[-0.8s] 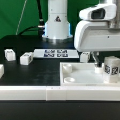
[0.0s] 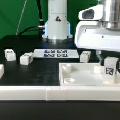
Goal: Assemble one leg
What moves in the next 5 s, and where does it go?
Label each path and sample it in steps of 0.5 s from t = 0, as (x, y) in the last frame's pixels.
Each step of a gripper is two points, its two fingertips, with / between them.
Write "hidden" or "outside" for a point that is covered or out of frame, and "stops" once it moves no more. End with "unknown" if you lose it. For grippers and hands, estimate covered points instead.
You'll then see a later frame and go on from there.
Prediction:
gripper: (105, 66)/(117, 67) (107, 65)/(115, 68) (109, 65)/(113, 68) (104, 64)/(118, 70) (100, 64)/outside (101, 65)/outside (105, 66)/(116, 66) (106, 65)/(116, 67) (108, 65)/(115, 68) (110, 65)/(114, 68) (105, 63)/outside

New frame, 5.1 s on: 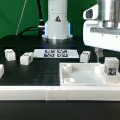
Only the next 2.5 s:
white table leg with tags: (111, 70) (111, 70) (111, 70) (109, 71) (97, 70) (93, 70)
white square tabletop: (89, 76) (89, 76) (89, 76) (88, 76) (79, 73) (77, 73)
gripper: (103, 64)/outside (99, 65)/outside (100, 66)/outside (104, 66)/(115, 67) (93, 65)/(103, 67) (86, 63)/(101, 68)

